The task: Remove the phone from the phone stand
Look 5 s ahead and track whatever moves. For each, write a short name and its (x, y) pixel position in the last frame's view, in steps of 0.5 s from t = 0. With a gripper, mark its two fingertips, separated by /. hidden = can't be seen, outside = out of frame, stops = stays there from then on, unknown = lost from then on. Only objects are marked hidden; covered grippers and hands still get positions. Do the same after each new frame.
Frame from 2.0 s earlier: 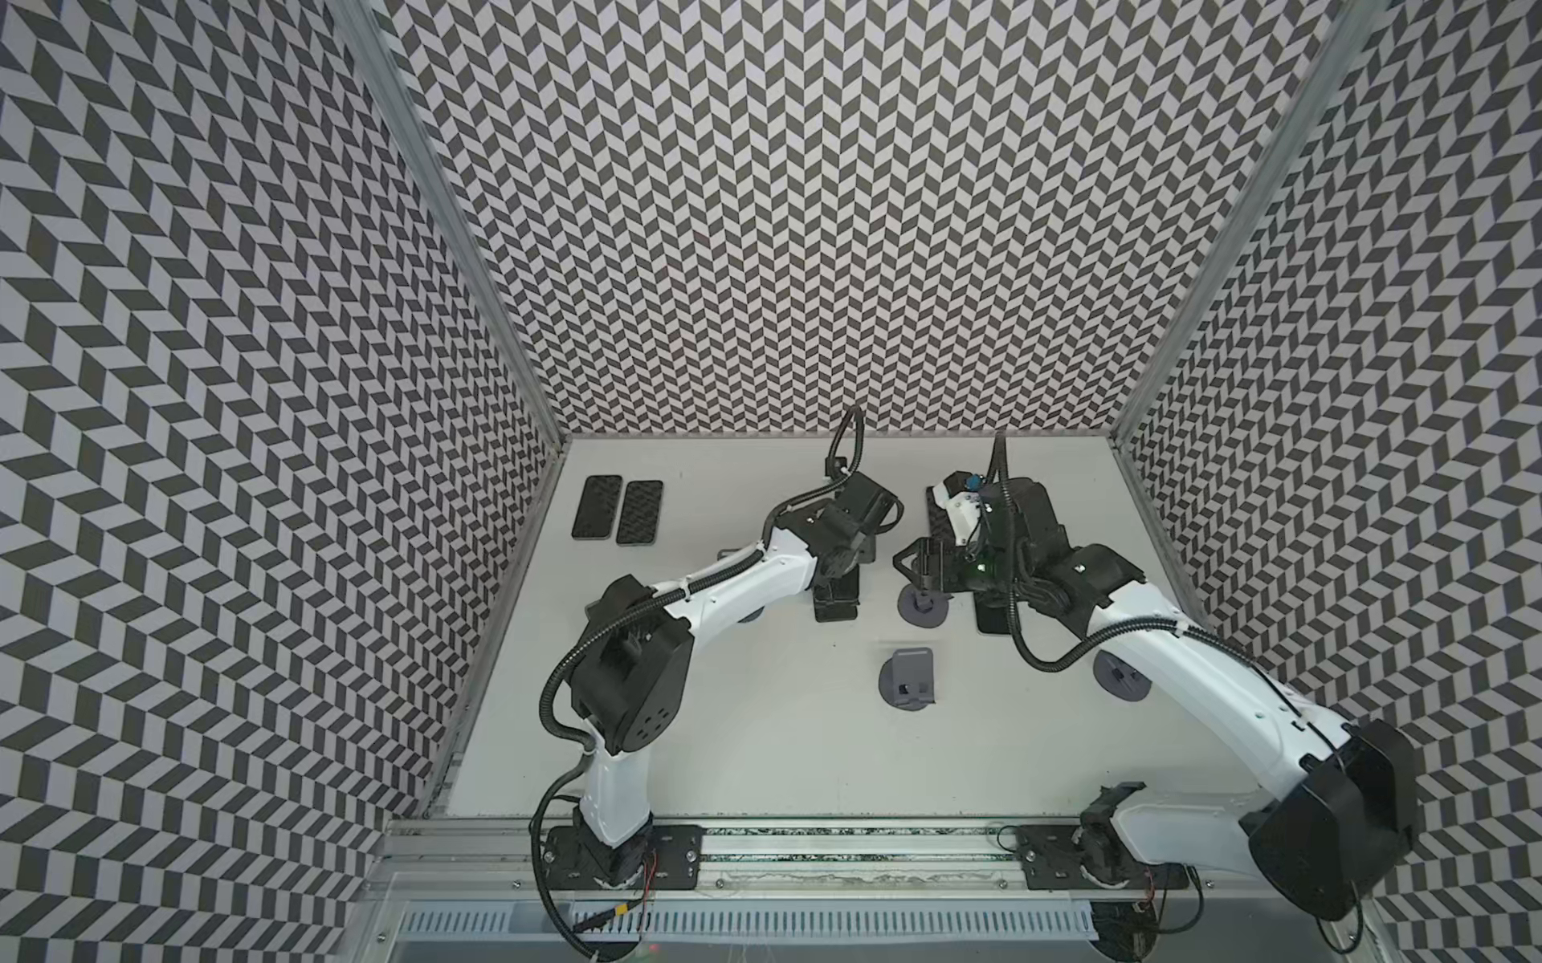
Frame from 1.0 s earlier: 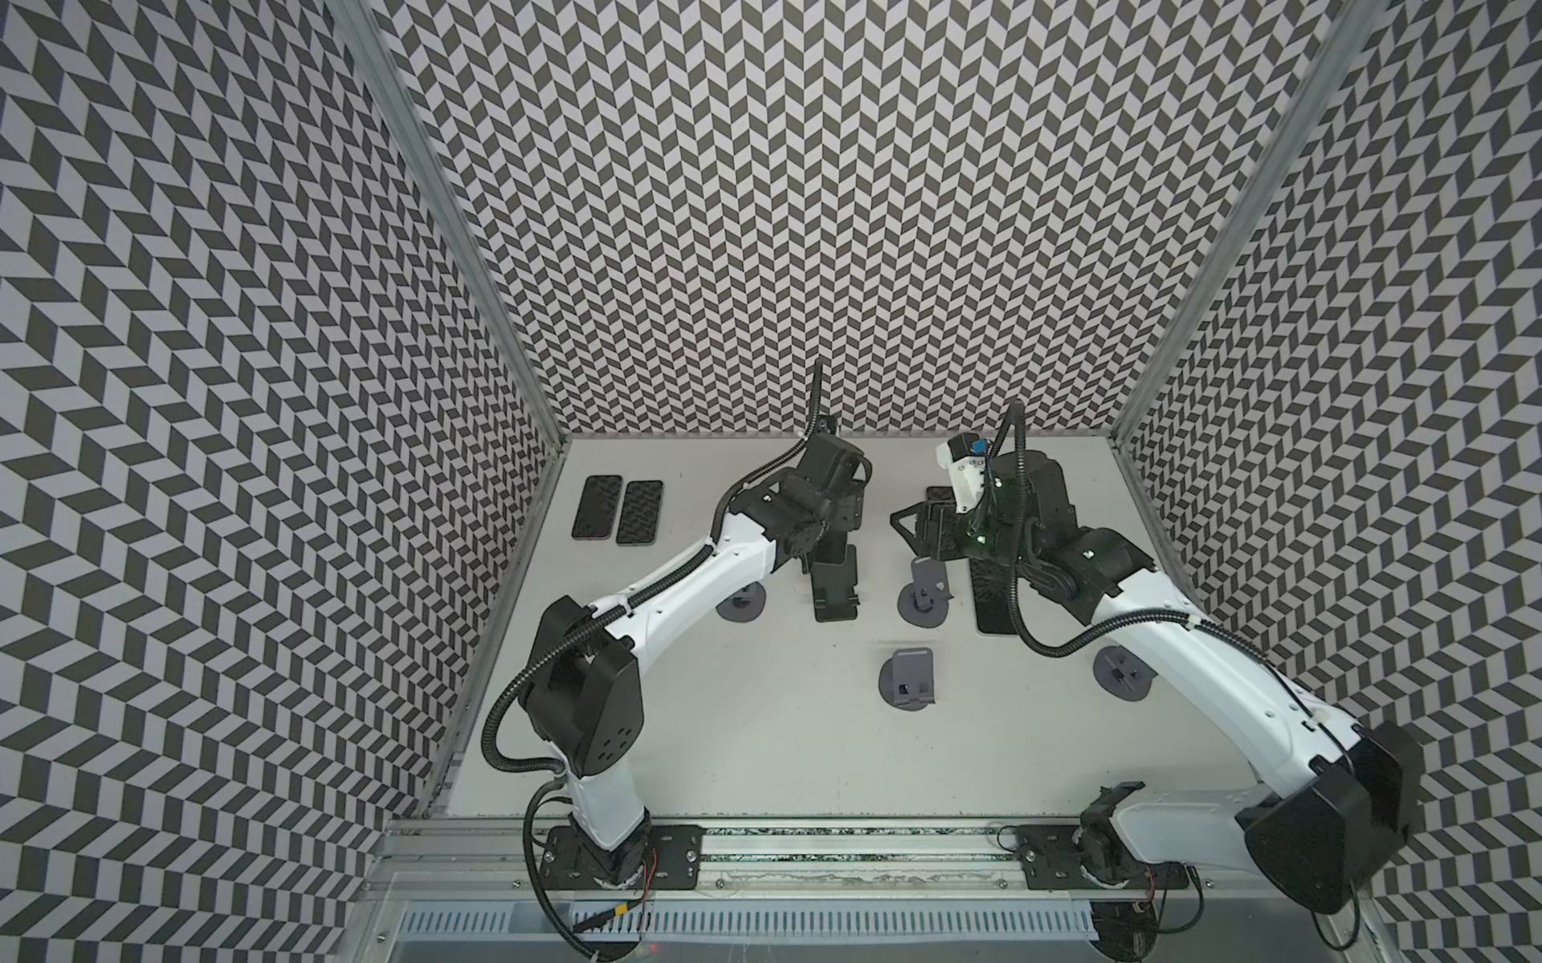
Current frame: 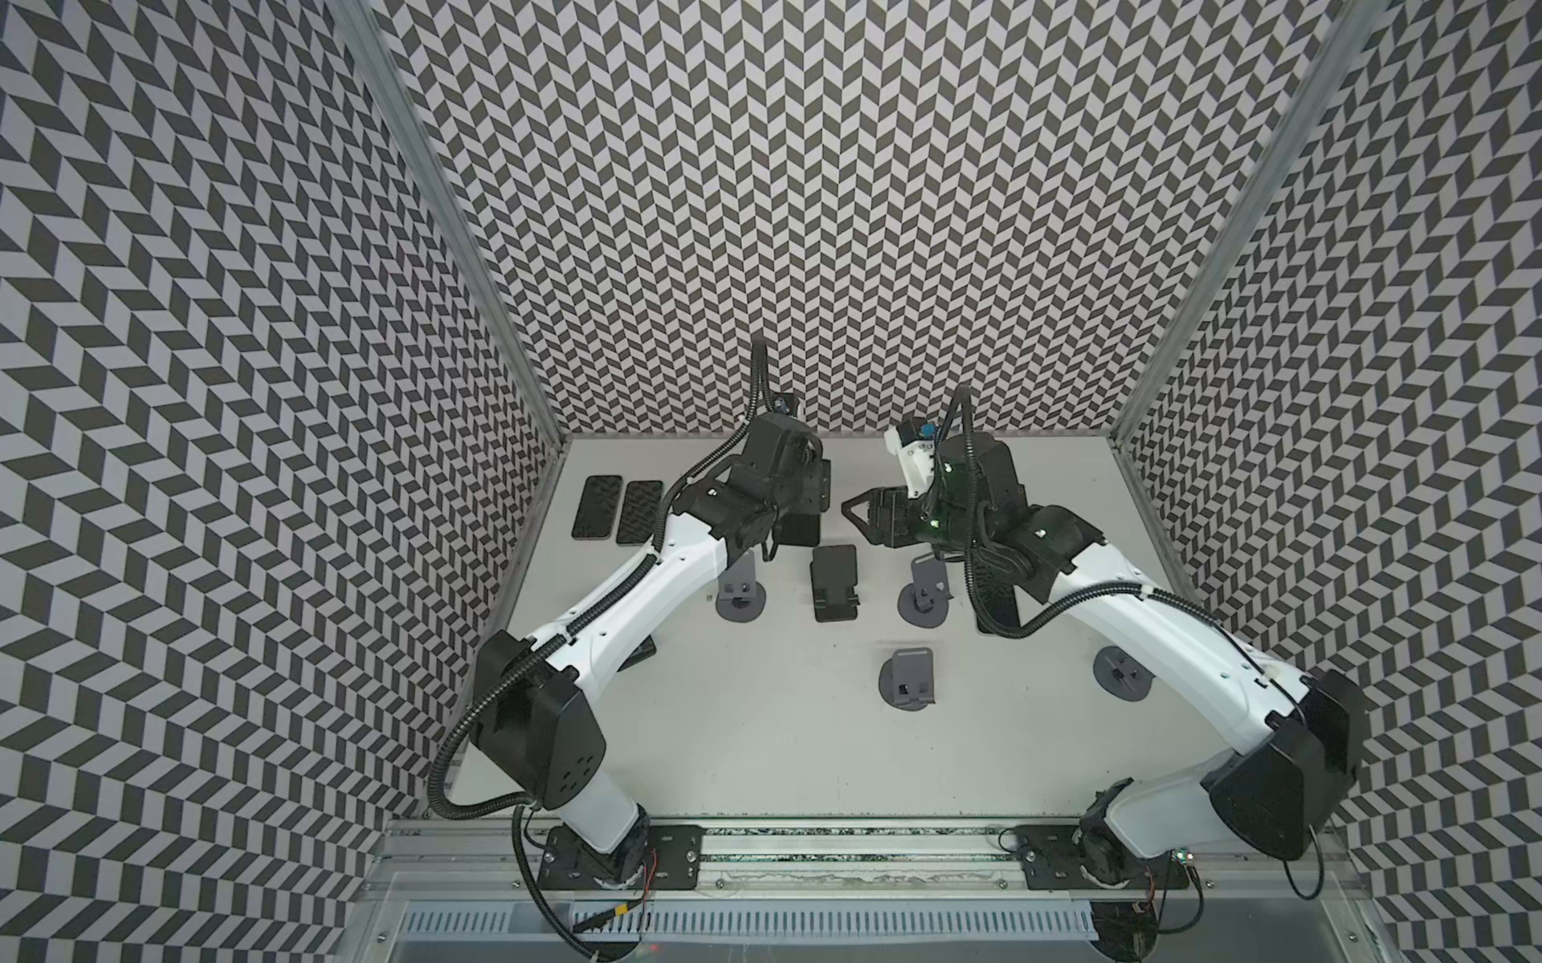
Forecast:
black phone: (798, 510) (765, 510) (732, 510) (703, 510) (689, 510) stops
robot's left gripper: (776, 467)/(822, 471) (745, 468)/(790, 471) (715, 466)/(760, 469) (686, 473)/(729, 475) (666, 474)/(710, 476) (664, 475)/(706, 479) (667, 485)/(709, 488) stops
robot's right gripper: (842, 509)/(871, 505) (817, 517)/(847, 511) (789, 513)/(818, 505) (748, 521)/(778, 511) (732, 523)/(761, 513) (727, 523)/(757, 513) (707, 515)/(737, 505) (707, 519)/(734, 511) (722, 490)/(747, 484) (717, 500)/(742, 490) (717, 516)/(742, 506)

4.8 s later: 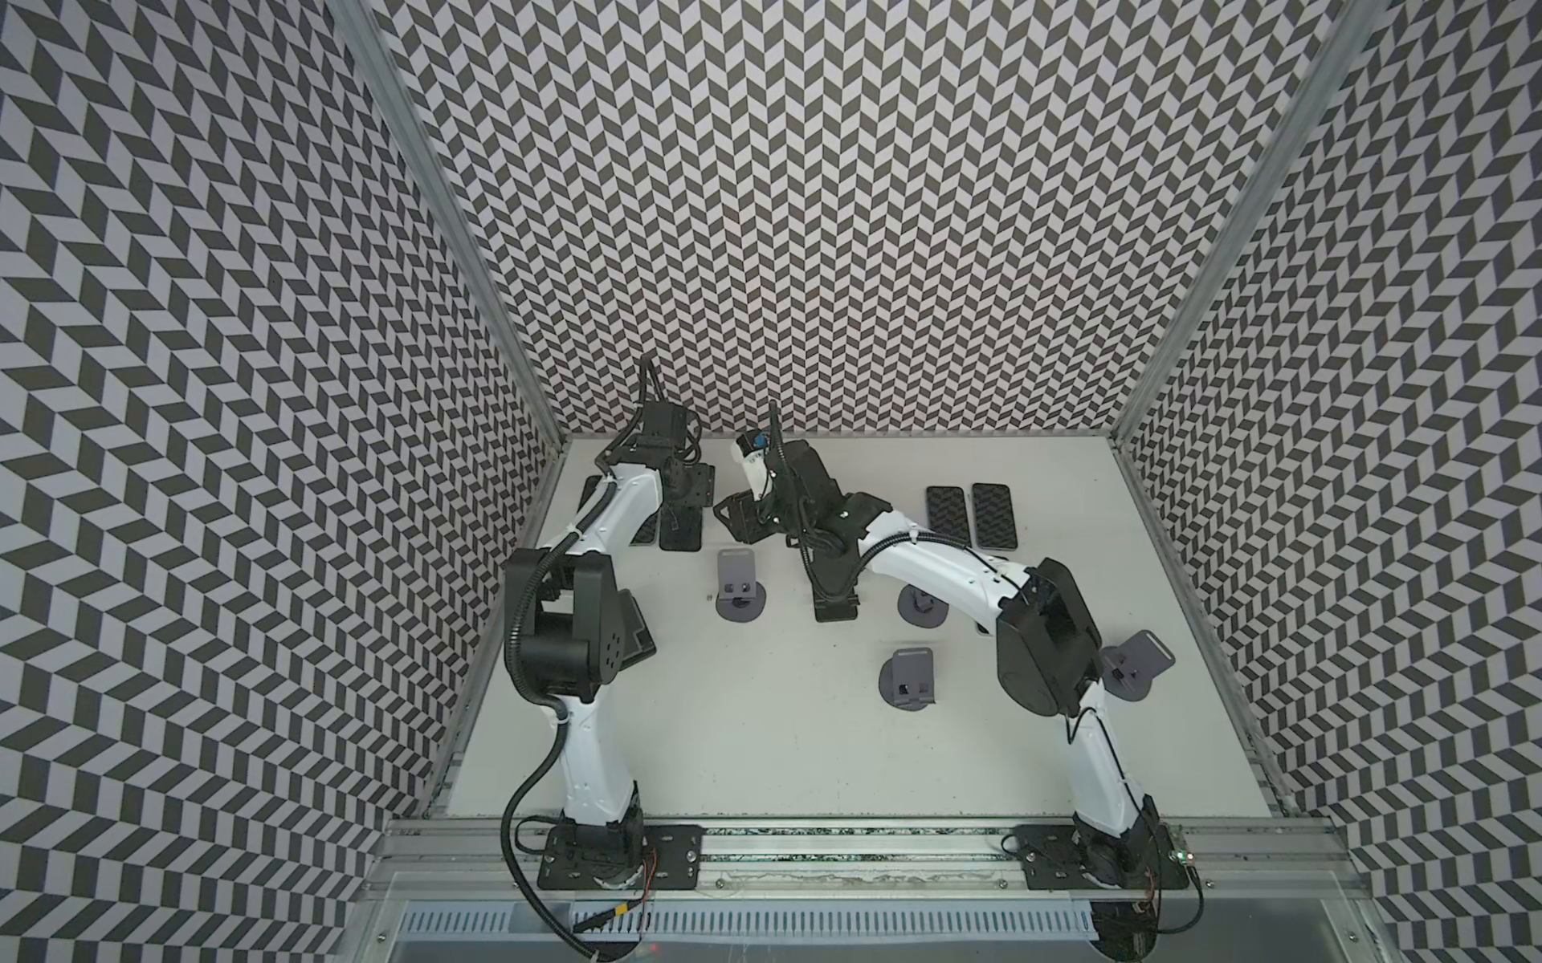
robot's right gripper: (714, 509)/(739, 499) (719, 515)/(745, 506) (721, 515)/(747, 505) (727, 525)/(753, 516) (729, 530)/(755, 521) (728, 530)/(754, 521) (730, 530)/(756, 521) (733, 529)/(758, 520) (733, 531)/(759, 523) (736, 529)/(762, 522) (744, 522)/(770, 516)

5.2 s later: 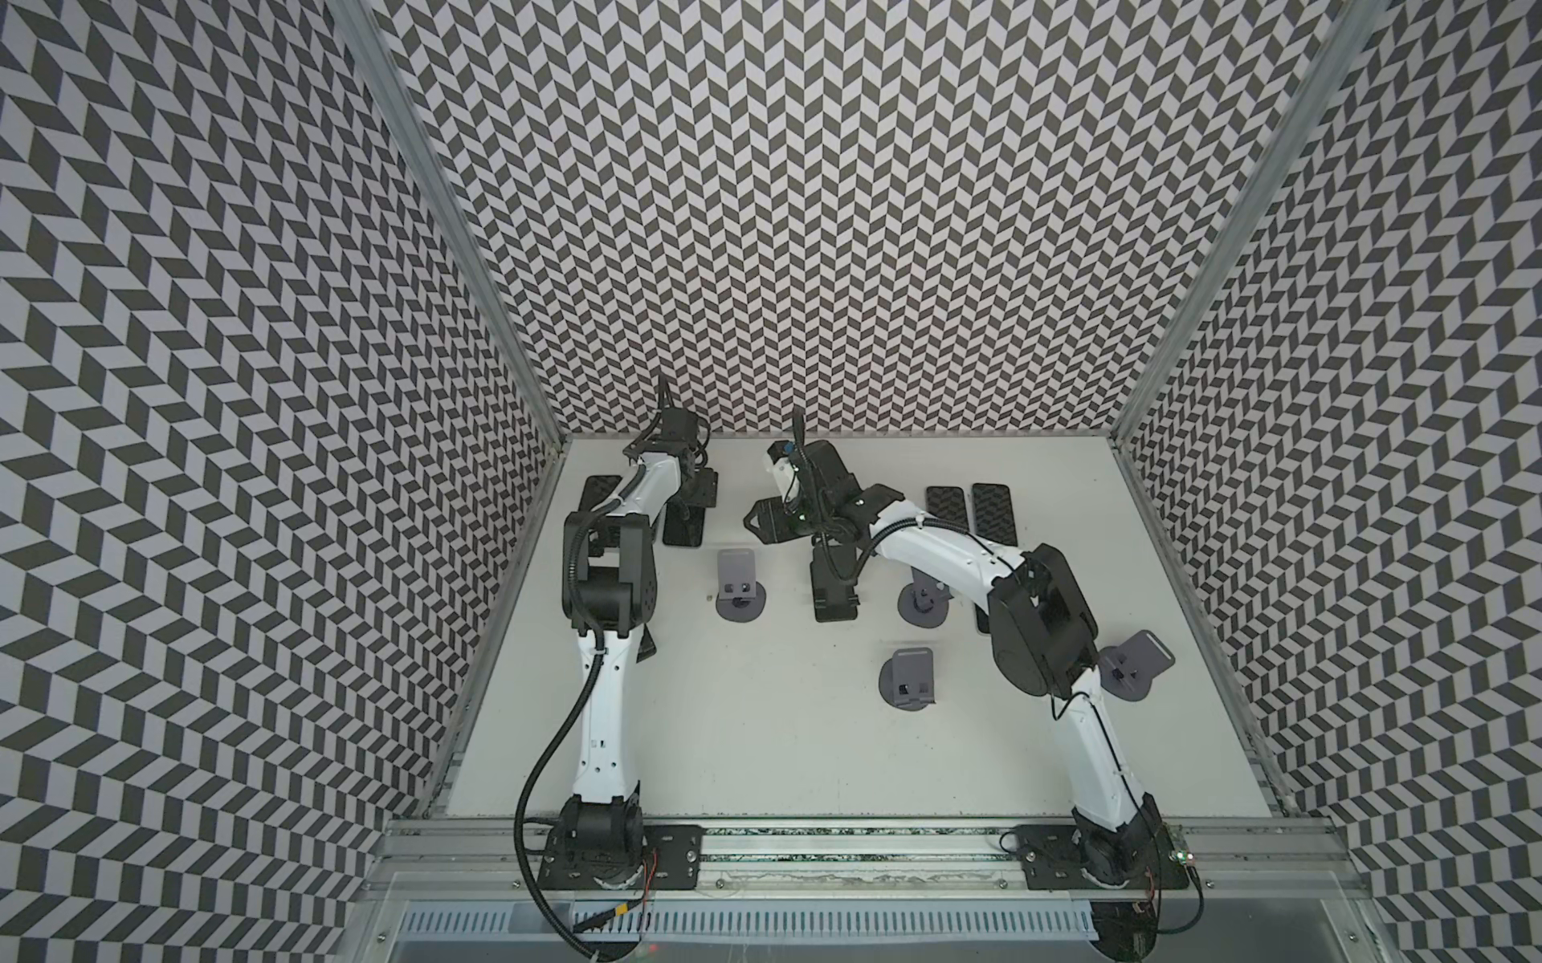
robot's right gripper: (745, 521)/(771, 515) (745, 521)/(771, 516) (745, 521)/(771, 516) (745, 521)/(771, 516) (746, 524)/(773, 518) (748, 521)/(775, 515) (749, 521)/(775, 515) (748, 521)/(776, 515) (750, 513)/(780, 507) (752, 489)/(787, 483) (756, 484)/(791, 477)

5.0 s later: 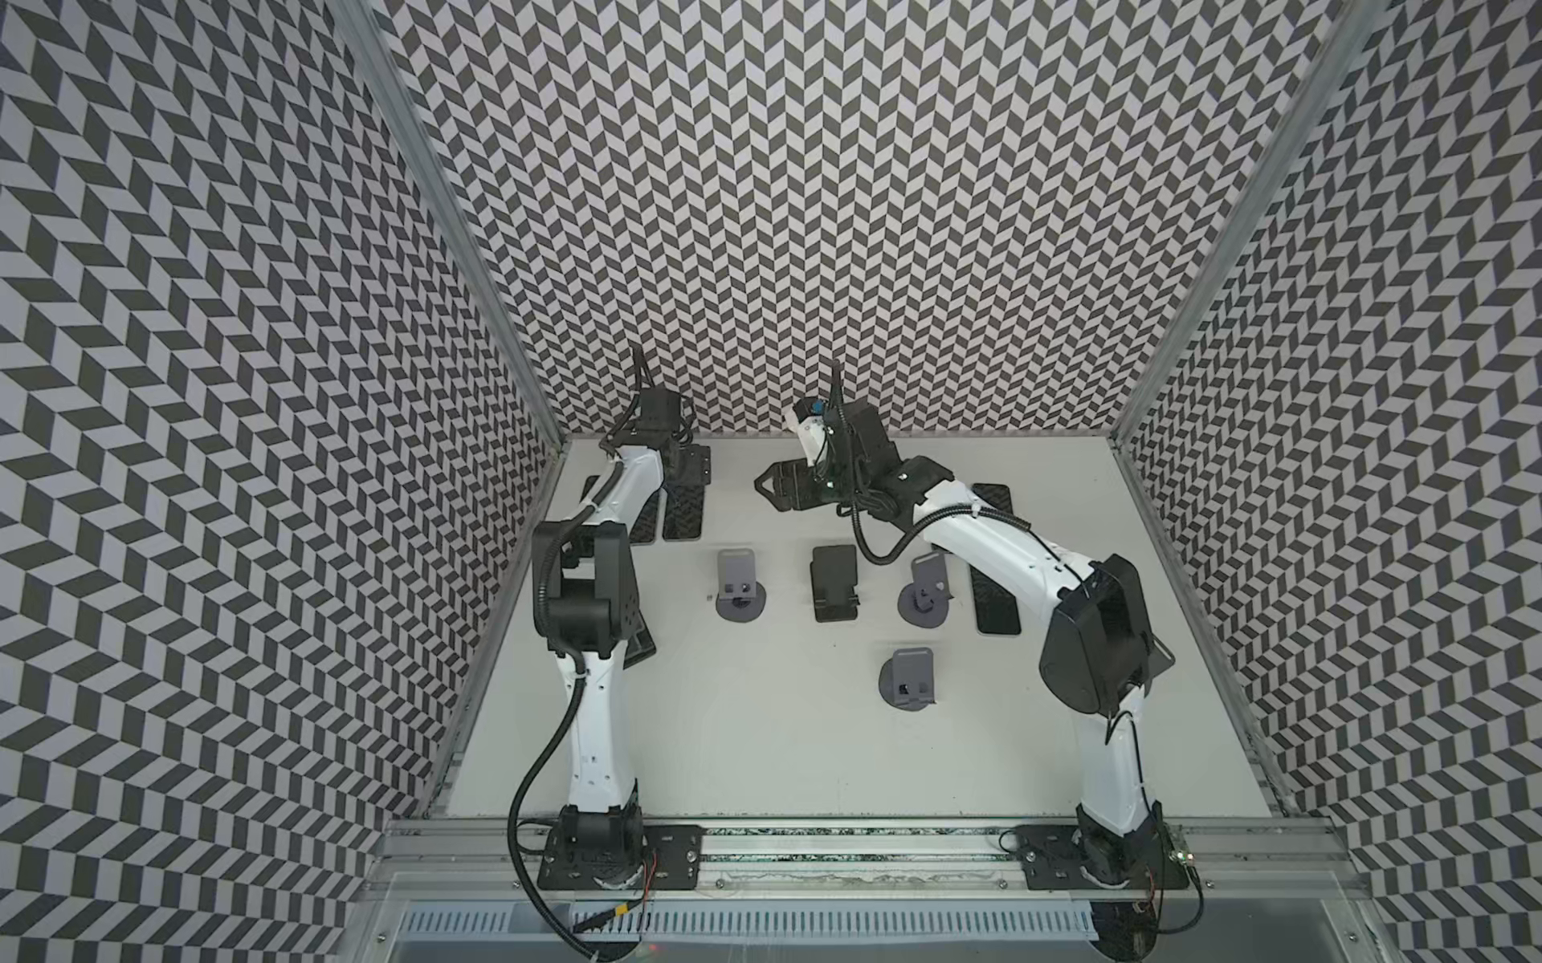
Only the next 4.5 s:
robot's left gripper: (657, 470)/(701, 469) (654, 447)/(703, 446) (675, 461)/(730, 471) (647, 507)/(704, 512) (610, 525)/(668, 525) (614, 524)/(670, 526) (626, 526)/(681, 531) (627, 545)/(687, 551) (615, 546)/(676, 544) (608, 549)/(670, 542)
robot's right gripper: (756, 484)/(791, 477) (787, 468)/(826, 461) (940, 453)/(982, 460) (998, 509)/(1047, 517) (1011, 522)/(1062, 525) (1014, 515)/(1061, 515) (1007, 542)/(1057, 539) (1018, 558)/(1073, 559) stops

